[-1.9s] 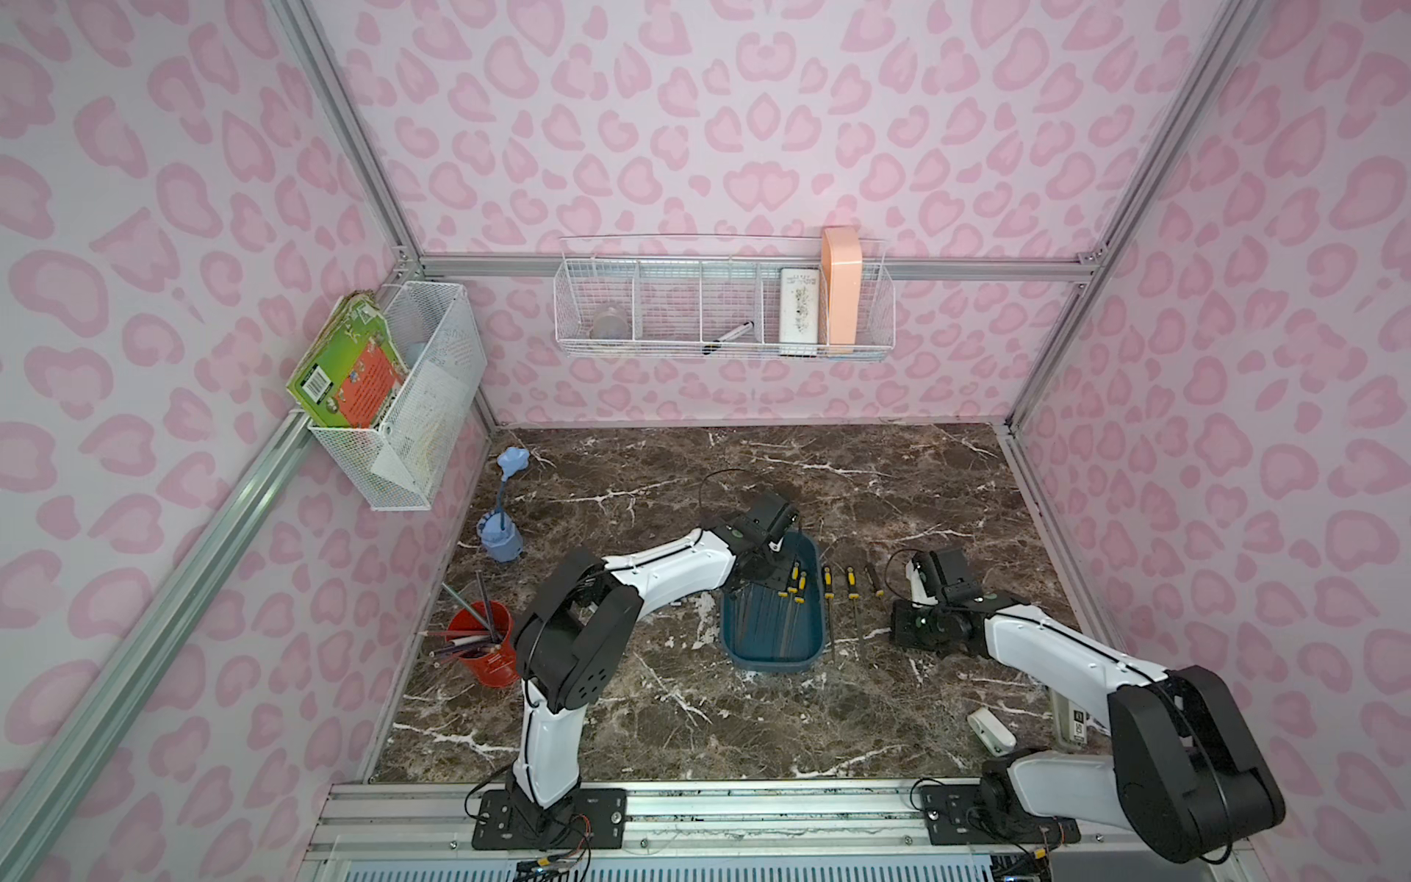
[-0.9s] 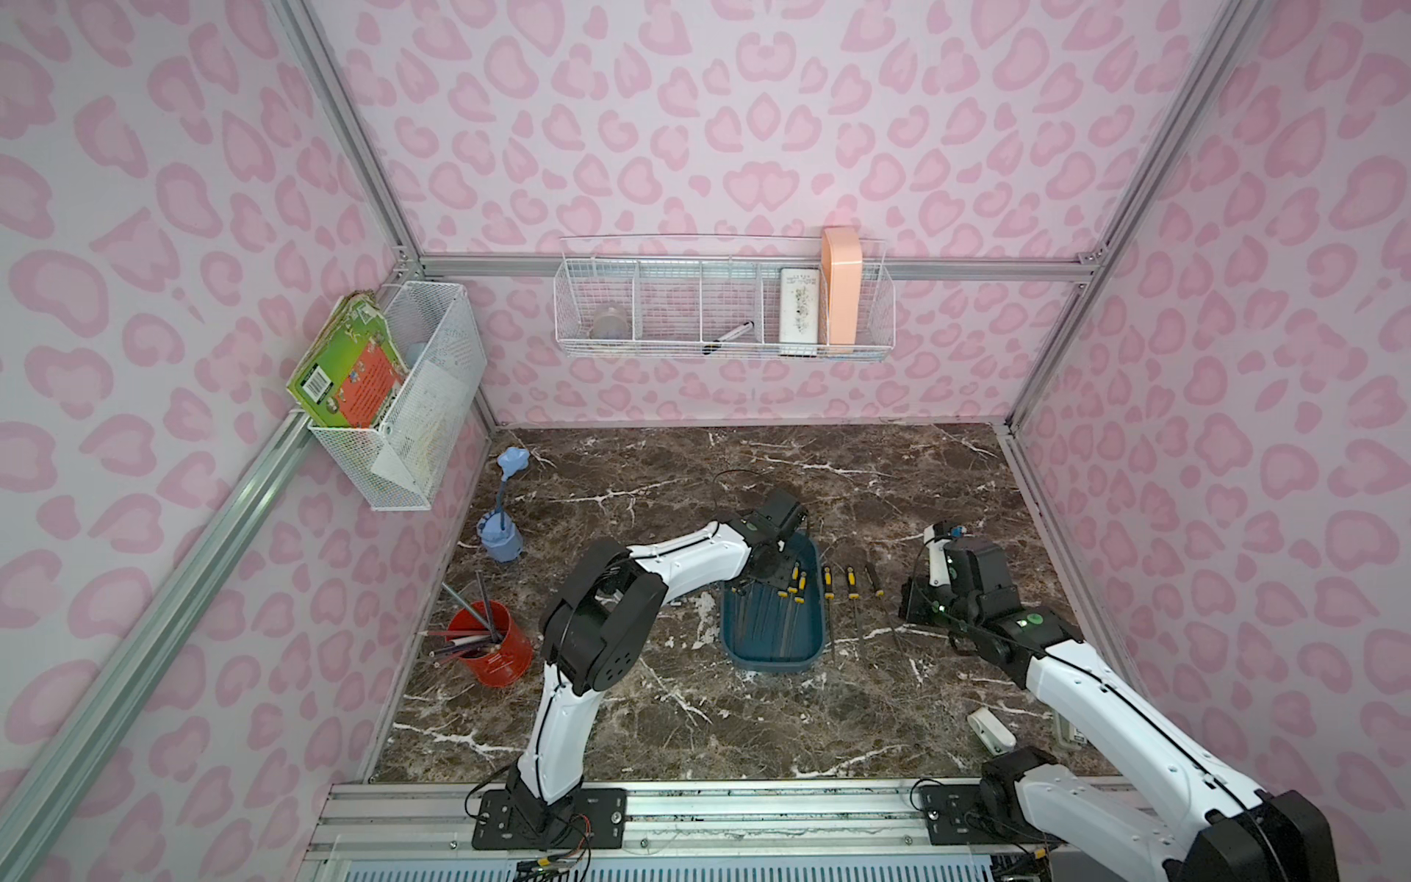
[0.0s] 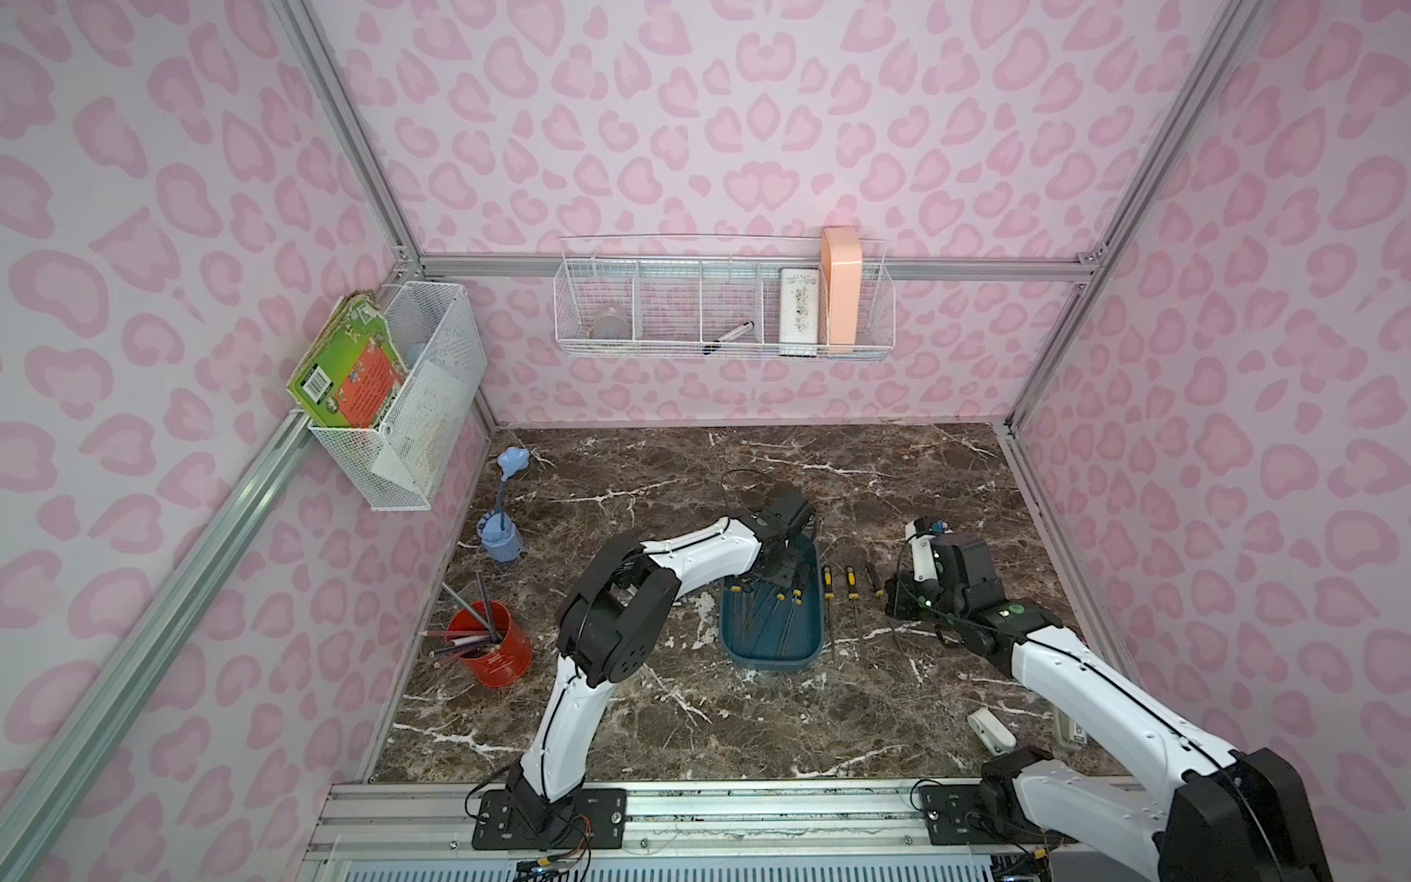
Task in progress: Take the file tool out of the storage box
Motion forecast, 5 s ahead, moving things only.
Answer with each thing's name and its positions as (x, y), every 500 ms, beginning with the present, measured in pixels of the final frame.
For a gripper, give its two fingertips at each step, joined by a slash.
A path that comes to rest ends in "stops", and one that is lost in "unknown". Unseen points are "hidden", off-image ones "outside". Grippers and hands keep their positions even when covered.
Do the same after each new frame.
yellow-black handled file: (754, 598) (763, 578) (781, 554) (790, 541) (787, 542) (795, 534) (846, 545) (896, 580) (909, 599) stops
robot's left gripper: (765, 567)/(776, 571) (776, 540)/(782, 541) (790, 505)/(794, 507) (793, 501)/(796, 504) (792, 507)/(795, 511) (790, 507)/(796, 514) (740, 525)/(773, 540) (725, 557)/(756, 573) stops
robot's right gripper: (886, 585)/(886, 585) (875, 581)/(875, 581) (848, 569)/(856, 565) (792, 600)/(796, 589) (777, 593)/(778, 585) (773, 590)/(773, 590) (854, 557)/(854, 557) (911, 623)/(911, 623) (921, 639)/(921, 639) stops

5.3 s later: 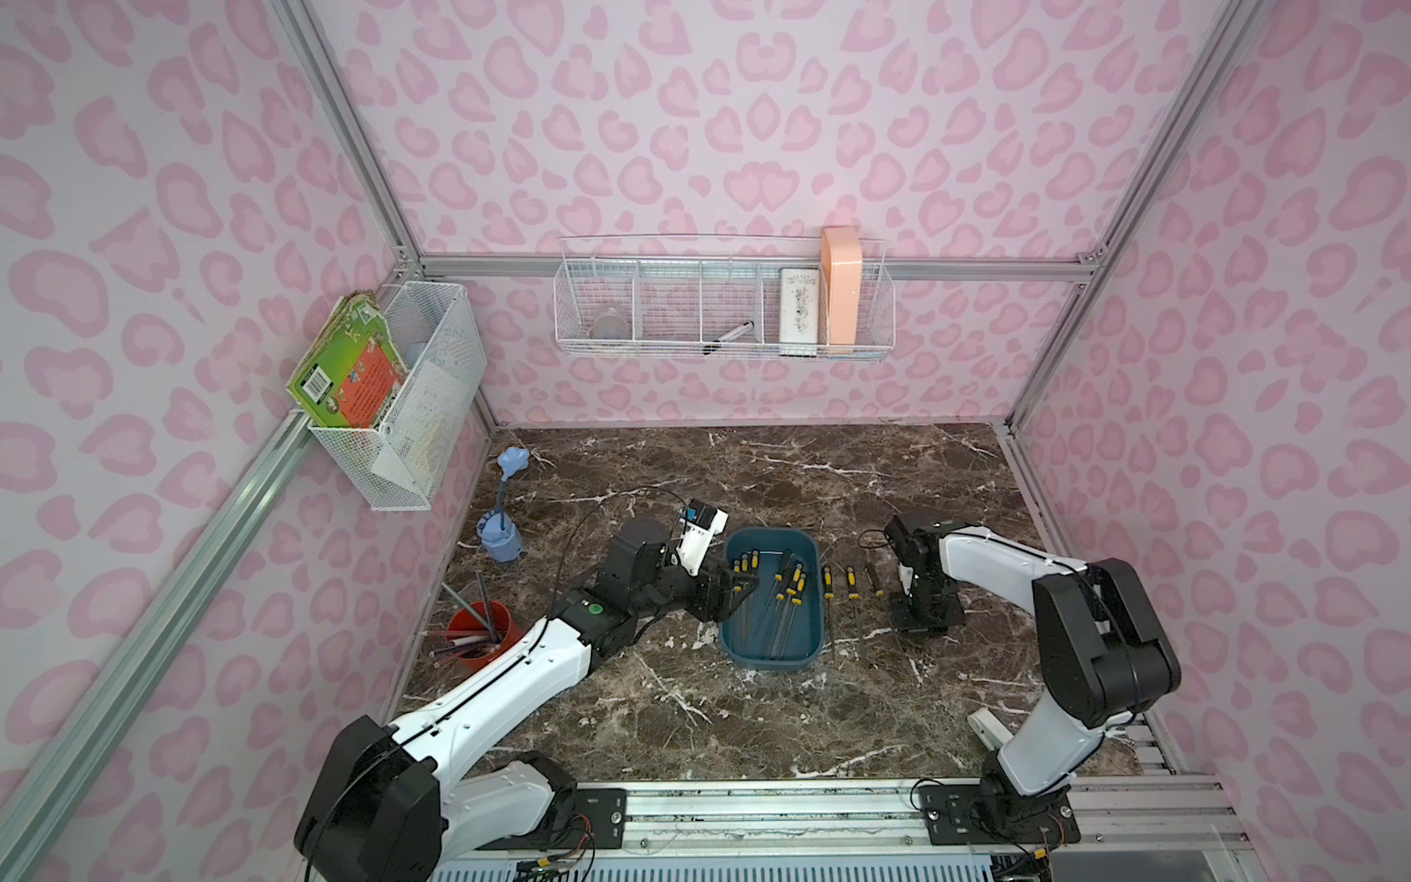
yellow-black handled file: (769, 604) (769, 604) (769, 604) (769, 604) (769, 604) (769, 604) (769, 604) (769, 603) (771, 589) (777, 550) (772, 565)
robot's left gripper: (728, 565)/(757, 582) (730, 566)/(759, 582) (759, 574)/(786, 583) (780, 576)/(804, 586) (783, 574)/(797, 579) (779, 572)/(794, 579) (776, 569)/(787, 573) (777, 568)/(789, 573) (780, 570)/(784, 572) (782, 510)/(789, 512) (779, 517)/(784, 520)
robot's right gripper: (919, 640)/(922, 639) (919, 636)/(928, 635) (878, 572)/(894, 570) (880, 556)/(896, 555) (873, 559)/(889, 558) (871, 561)/(887, 559) (870, 562)/(885, 561) (867, 564)/(883, 563) (868, 563)/(883, 562) (860, 563)/(874, 559) (801, 598)/(805, 586)

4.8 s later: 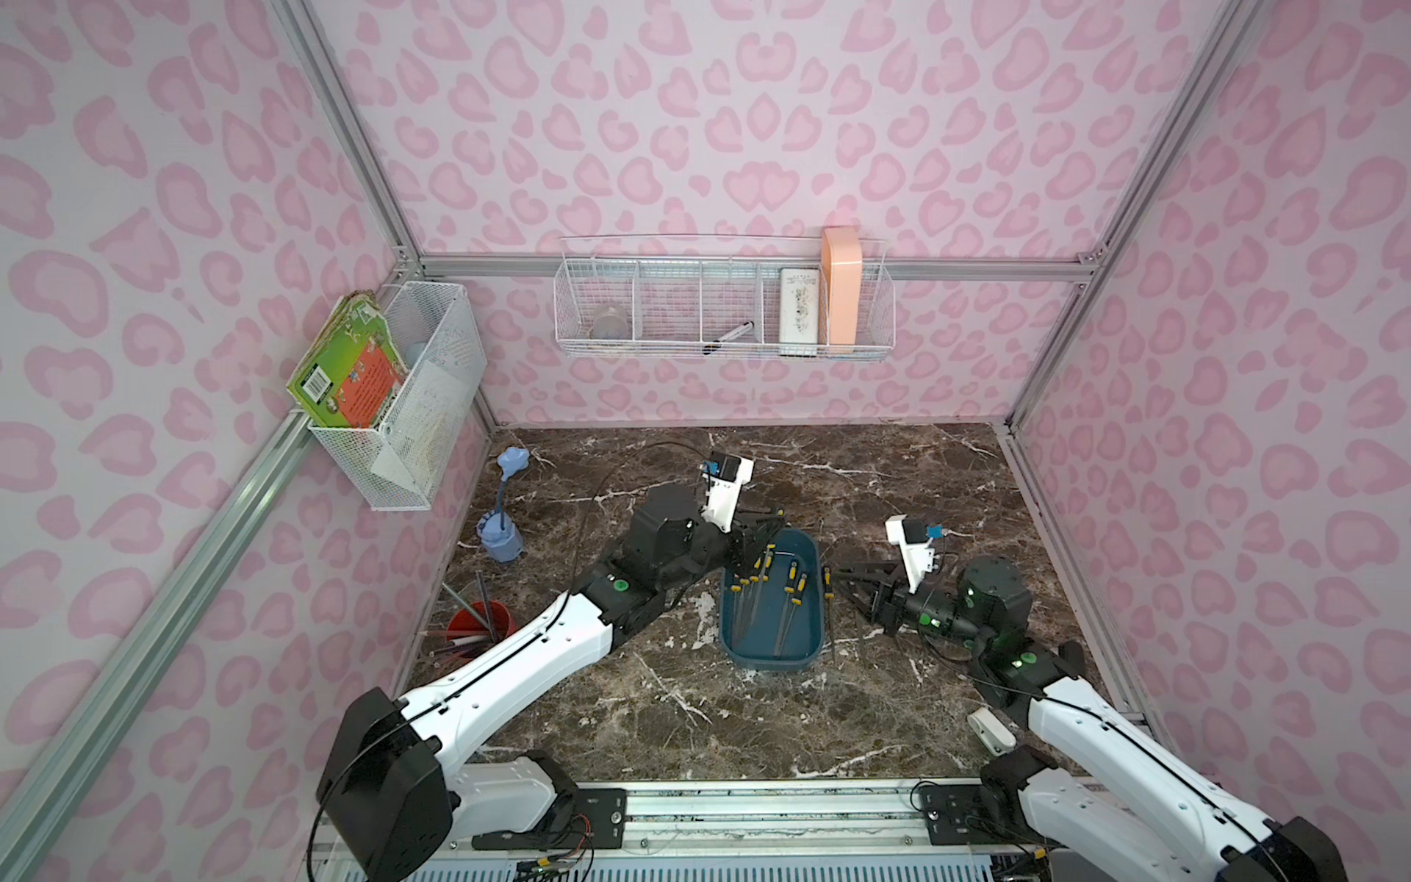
yellow-black handled file: (772, 560) (772, 573) (769, 573) (820, 542) (881, 549) (941, 593) (947, 601) (950, 604) (950, 604) (950, 604) hidden
robot's left gripper: (777, 517)/(783, 520) (783, 514)/(788, 518) (785, 514)/(790, 518) (755, 510)/(787, 527) (734, 547)/(768, 561) (733, 556)/(765, 573) (738, 562)/(769, 579) (740, 565)/(770, 581) (744, 568)/(774, 582) (758, 577)/(784, 588) (772, 572)/(796, 582)
robot's right gripper: (830, 577)/(839, 569) (764, 615)/(768, 603) (760, 609)/(760, 609) (775, 587)/(775, 587) (900, 597)/(900, 597) (941, 639)/(941, 639) (948, 652)/(948, 652) (949, 650)/(956, 650) (947, 613)/(957, 613) (940, 576)/(948, 578) (865, 552)/(872, 551)

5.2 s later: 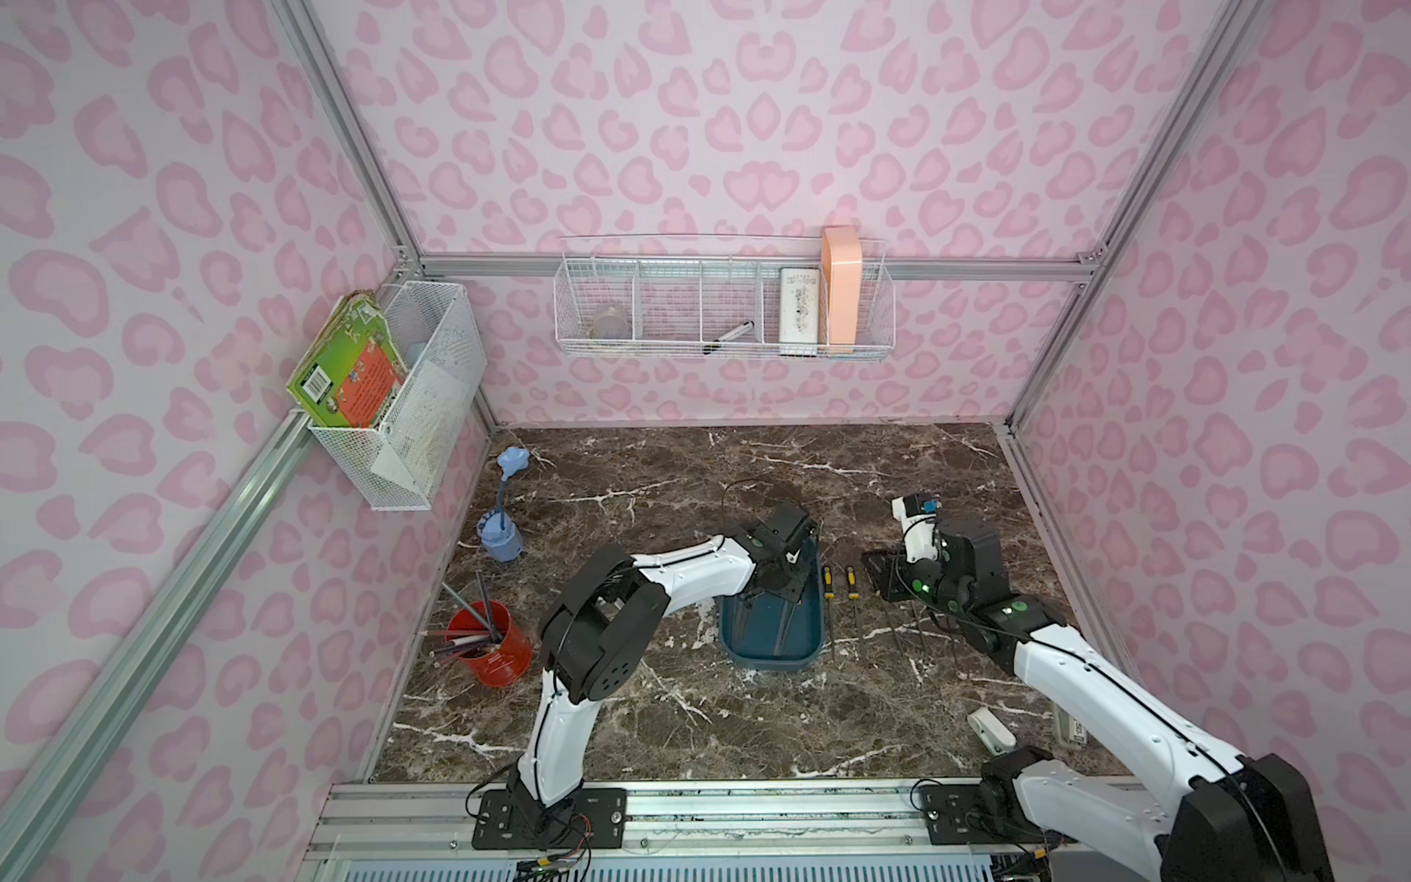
yellow-black handled file: (785, 609) (791, 609) (789, 609) (780, 604) (774, 593) (772, 582) (770, 576) (764, 576) (761, 576) (761, 573) (794, 525)
robot's left gripper: (776, 573)/(800, 582) (779, 562)/(799, 569) (774, 568)/(790, 573) (777, 569)/(790, 574) (783, 567)/(788, 569) (787, 514)/(794, 516) (782, 511)/(788, 515) (776, 509)/(782, 512) (776, 506)/(782, 510) (776, 507)/(782, 510) (753, 510)/(783, 524)
robot's right gripper: (863, 556)/(870, 556) (866, 559)/(873, 558) (865, 559)/(873, 558) (865, 560)/(873, 559) (865, 562)/(873, 561) (858, 561)/(869, 557) (782, 601)/(786, 591) (754, 607)/(758, 599) (752, 614)/(754, 606) (748, 607)/(748, 607) (778, 578)/(778, 578)

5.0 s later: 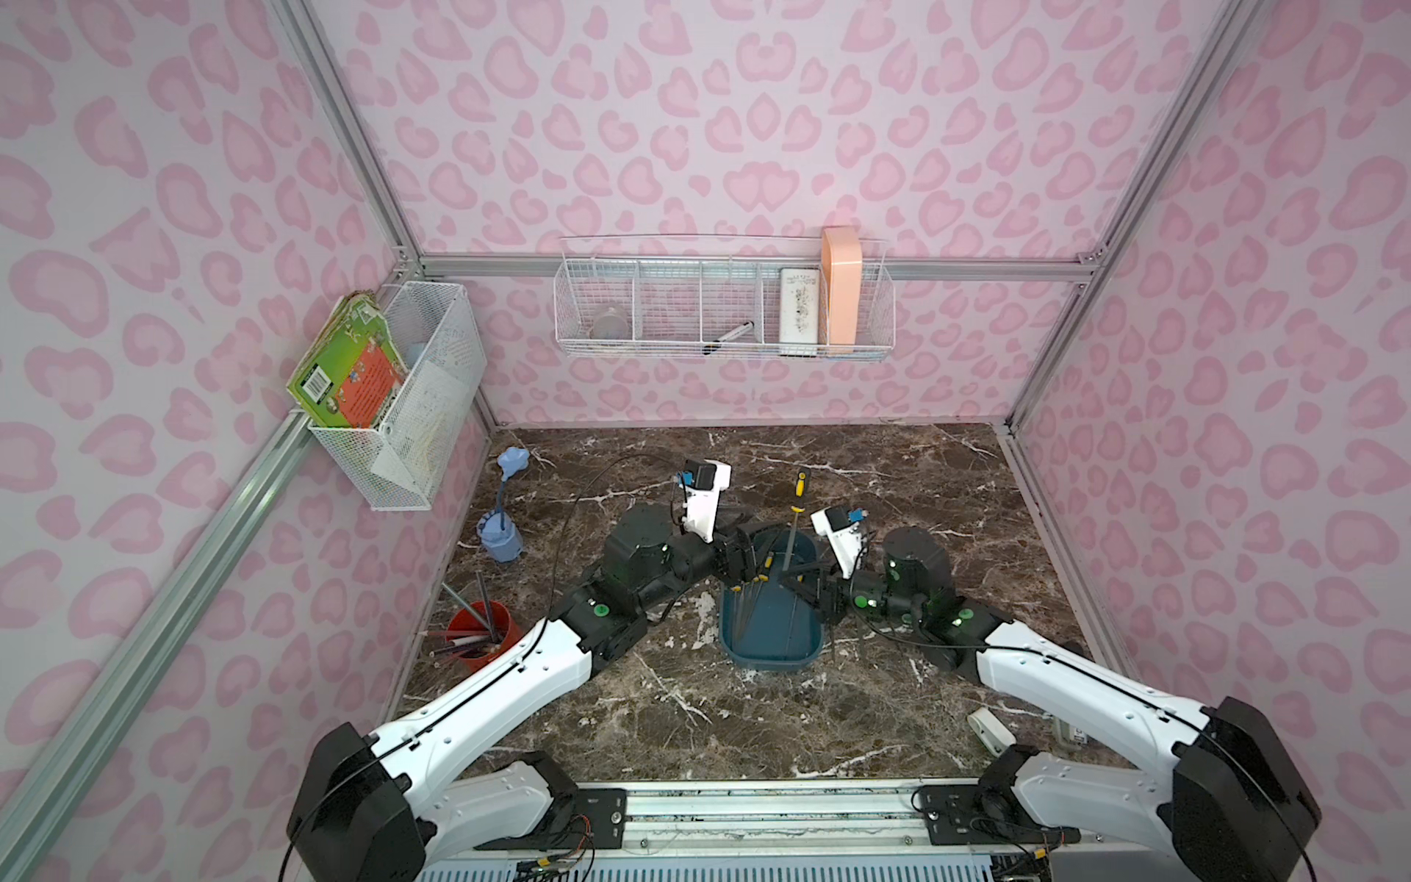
yellow-black handled file: (794, 525) (944, 540) (977, 580) hidden hidden hidden (974, 604) (974, 604) (974, 604) hidden hidden
robot's left gripper: (753, 510)/(783, 524) (723, 552)/(753, 569) (705, 567)/(735, 587) (704, 570)/(734, 590) (704, 570)/(734, 590) (704, 570)/(733, 590) (703, 570)/(733, 590) (704, 571)/(736, 584) (691, 585)/(720, 592) (700, 585)/(728, 592) (708, 587)/(736, 593)
robot's right gripper: (778, 578)/(778, 578) (927, 581)/(927, 581) (982, 619)/(982, 619) (982, 625)/(982, 625) (977, 638)/(977, 638) (980, 651)/(980, 651) (965, 624)/(984, 624) (891, 550)/(935, 552) (767, 553)/(783, 550) (762, 567)/(772, 565) (763, 570)/(773, 568)

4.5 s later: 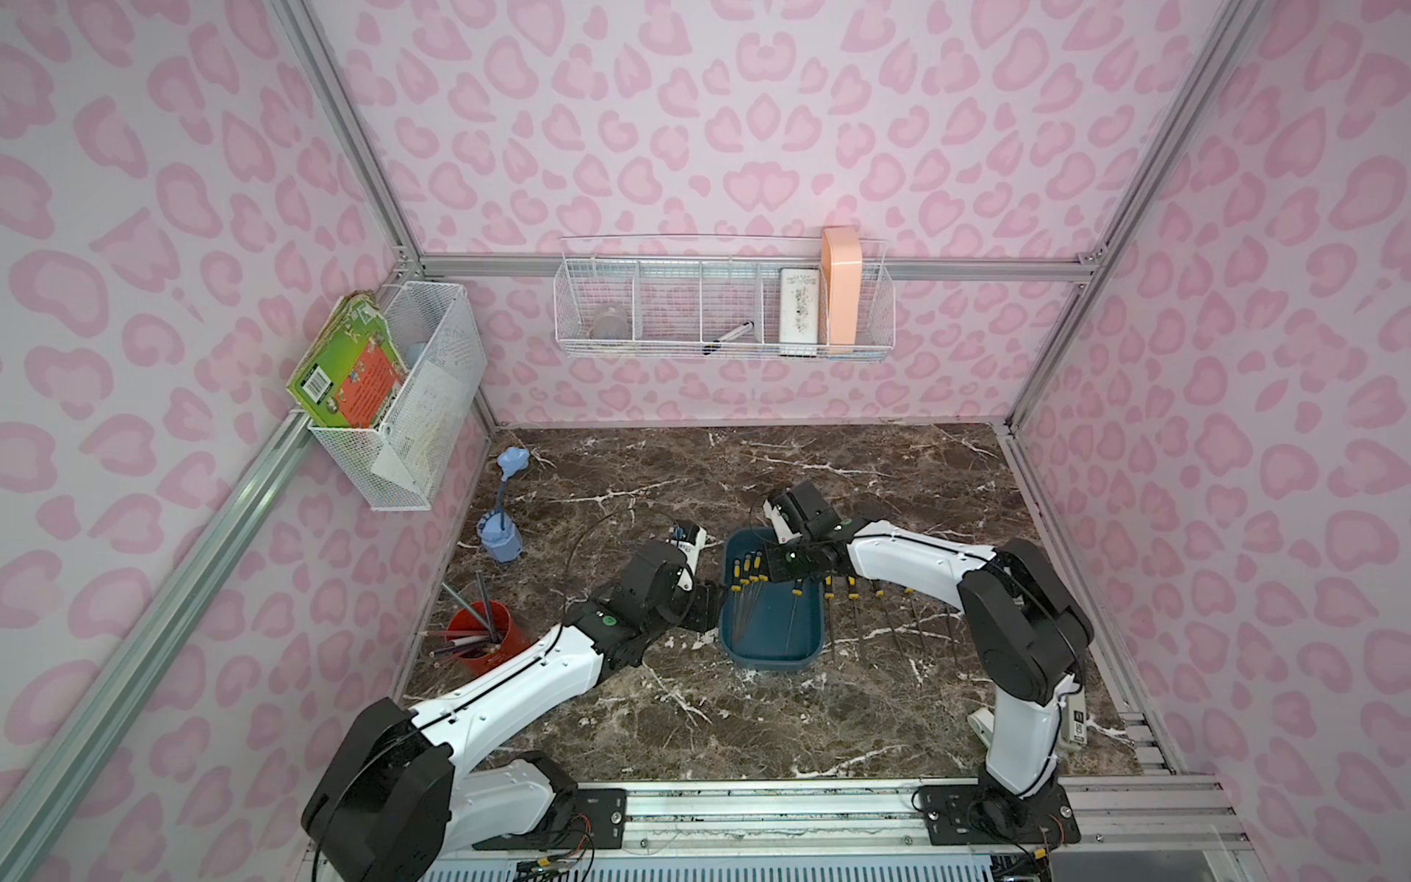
yellow-black handled file: (756, 591) (756, 591) (753, 589) (759, 589) (770, 589) (776, 585) (780, 578) (780, 561) (758, 563) (758, 564) (730, 576)
robot's left gripper: (700, 585)/(728, 592) (708, 587)/(736, 593) (709, 585)/(737, 593) (703, 589)/(731, 595) (706, 591)/(733, 598) (705, 589)/(733, 596) (710, 588)/(740, 597) (739, 592)/(764, 607) (762, 585)/(777, 600) (776, 597)/(777, 599) (751, 587)/(752, 588)
robot's right gripper: (762, 567)/(772, 565) (763, 570)/(773, 568) (756, 565)/(768, 562) (758, 562)/(771, 560) (760, 567)/(770, 565) (764, 560)/(768, 559) (762, 530)/(766, 529) (768, 499)/(769, 498) (748, 506)/(748, 504) (753, 504)/(754, 502) (768, 508)/(772, 500)

